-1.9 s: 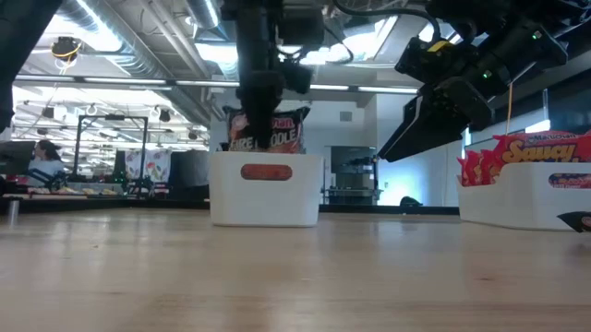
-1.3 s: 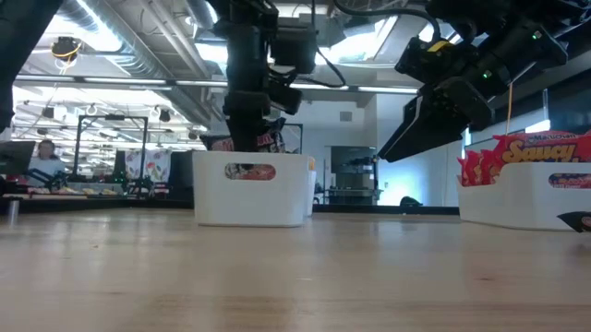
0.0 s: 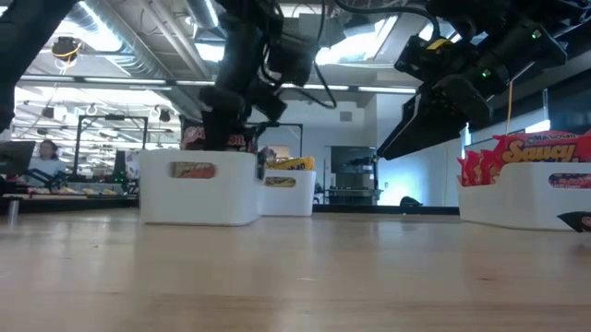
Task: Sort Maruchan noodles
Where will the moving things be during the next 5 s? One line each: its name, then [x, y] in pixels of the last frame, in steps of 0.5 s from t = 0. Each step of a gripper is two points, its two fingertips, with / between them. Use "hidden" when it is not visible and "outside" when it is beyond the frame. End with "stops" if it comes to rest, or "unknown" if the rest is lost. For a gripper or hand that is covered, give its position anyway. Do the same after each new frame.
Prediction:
black Fire Noodle packet: [218, 162] [219, 169] [218, 173] [216, 174] [204, 183] [204, 183] [204, 183] [203, 183] stops
robot's left gripper: [211, 160]/[208, 161] [224, 173]/[222, 175] [223, 166]/[215, 169] [232, 136]/[227, 141] [236, 117]/[232, 118] [192, 111]/[185, 106] [189, 117]/[180, 108] [193, 115]/[185, 106] stops
robot's right gripper: [383, 157]/[379, 154] [383, 157]/[379, 154] [383, 157]/[379, 154] [382, 156]/[378, 154] [378, 151]/[375, 150] [347, 127]/[345, 127] [274, 161]/[275, 139] [259, 182]/[259, 165] [249, 176]/[249, 164] [245, 169]/[245, 169] [243, 142]/[243, 142]

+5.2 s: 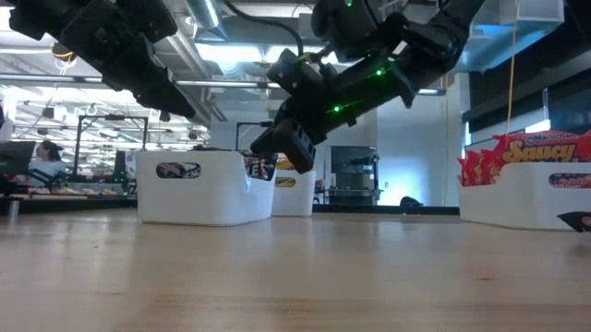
black Fire Noodle packet: [199, 183] [199, 183] [199, 183] [199, 183] [200, 183] [201, 183] [203, 183] [208, 183] [211, 181] [218, 179] [219, 179]
robot's left gripper: [194, 114]/[185, 105] [185, 140]/[175, 134] [185, 146]/[177, 143] [186, 145]/[178, 142] [186, 145]/[179, 141] [186, 145]/[179, 141] [186, 145]/[179, 141] [198, 128]/[194, 126] [199, 163]/[198, 162] [210, 154]/[215, 154] [213, 160]/[219, 162]
robot's right gripper: [250, 149]/[250, 148] [230, 136]/[234, 136] [223, 134]/[231, 142] [215, 158]/[226, 163] [220, 172]/[230, 177] [233, 180]/[233, 180] [237, 156]/[237, 156] [240, 154]/[240, 154] [240, 154]/[240, 154] [248, 133]/[248, 133] [233, 136]/[233, 136]

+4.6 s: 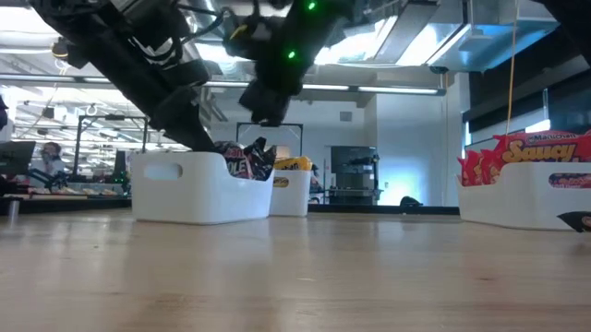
black Fire Noodle packet: [589, 226] [589, 226] [589, 226] [589, 226] [589, 226] [589, 226] [589, 226] [589, 226] [589, 225] [556, 223] [467, 218]
robot's left gripper: [211, 153]/[216, 154] [213, 160]/[220, 162] [219, 151]/[227, 152] [221, 143]/[229, 143] [218, 116]/[217, 109] [221, 118]/[212, 110] [223, 112]/[214, 103] [222, 113]/[212, 103] [222, 113]/[211, 103] [223, 112]/[212, 102] [229, 114]/[219, 104]
robot's right gripper: [253, 122]/[253, 122] [235, 146]/[235, 146] [220, 153]/[220, 153] [239, 165]/[239, 165] [277, 95]/[277, 95] [481, 110]/[481, 110] outside outside outside outside [465, 203]/[463, 213]

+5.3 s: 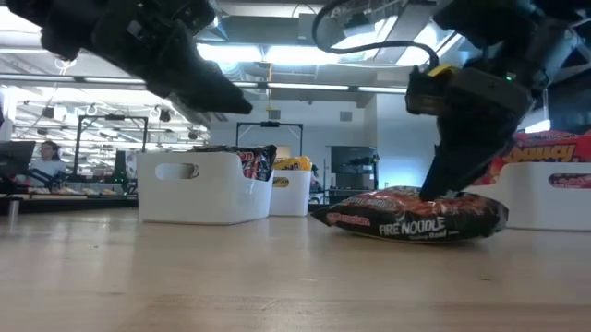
black Fire Noodle packet: [414, 215] [415, 216] [416, 218] [417, 218] [417, 219] [417, 215] [417, 208] [417, 198] [411, 193] [388, 172] [342, 113]
robot's left gripper: [250, 110]/[240, 99] [317, 130]/[312, 123] [357, 194]/[359, 196] [346, 214]/[349, 218] [347, 214]/[350, 218] [347, 213]/[350, 217] [347, 213]/[350, 217] [352, 202]/[359, 208] [333, 187]/[335, 191] [243, 136]/[232, 134] [136, 130]/[120, 118]
robot's right gripper: [424, 206]/[426, 214] [452, 178]/[453, 183] [424, 179]/[433, 190] [432, 178]/[437, 195] [441, 204]/[448, 226] [431, 209]/[439, 237] [409, 163]/[409, 203] [399, 152]/[397, 191] [398, 169]/[396, 180] [387, 158]/[384, 166] [336, 93]/[334, 100]

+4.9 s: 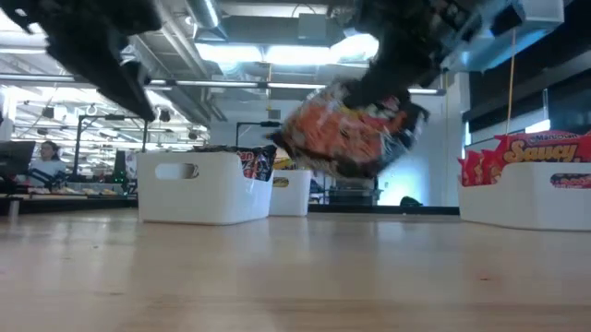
white bin for black noodle packets: [205, 188] [205, 188] [205, 188] [232, 188] [243, 188] stops
black Fire Noodle packet: [218, 181] [218, 181] [218, 181] [238, 181] [247, 181] stops
black Fire Noodle packet: [350, 127] [308, 58] [274, 58] [256, 94] [255, 118] [259, 151] [251, 170] [250, 177] stops
robot's left gripper: [155, 120]/[141, 107] [121, 153]/[124, 154] [160, 170]/[164, 176] [185, 180]/[186, 184] [191, 184]/[191, 189] [193, 183]/[193, 187] [195, 182]/[195, 185] [195, 182]/[195, 185] [195, 182]/[195, 185] [169, 166]/[164, 160] outside
robot's right gripper: [347, 109]/[345, 116] [306, 43]/[306, 47] [273, 41]/[275, 44] [250, 73]/[250, 72] [258, 111]/[256, 107] [265, 143]/[261, 138] [253, 163]/[250, 157] [248, 162]/[244, 148] [265, 130]/[258, 120] [395, 162]/[377, 151] [434, 191]/[413, 174]

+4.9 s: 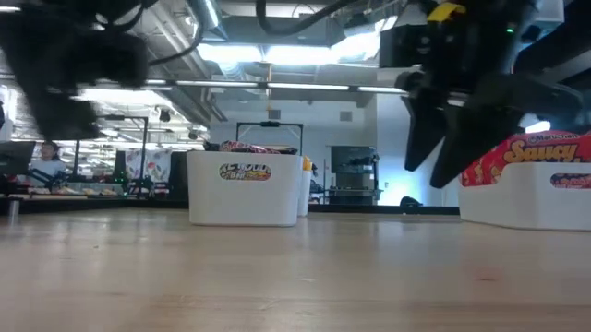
black Fire Noodle packet: hidden hidden hidden hidden hidden hidden hidden [63, 162] [178, 99] [249, 62] [244, 101]
robot's left gripper: [54, 141]/[36, 102] outside outside outside outside outside outside [42, 129]/[42, 128] [173, 59]/[173, 59] [241, 39]/[241, 39] [237, 88]/[237, 88]
robot's right gripper: [431, 187]/[410, 171] [428, 194]/[409, 178] [421, 192]/[403, 176] [408, 186]/[391, 170] [405, 185]/[389, 169] [400, 182]/[385, 167] [399, 182]/[384, 166] [404, 216]/[389, 195] [402, 215]/[387, 194] [397, 211]/[383, 190] [397, 211]/[383, 190]

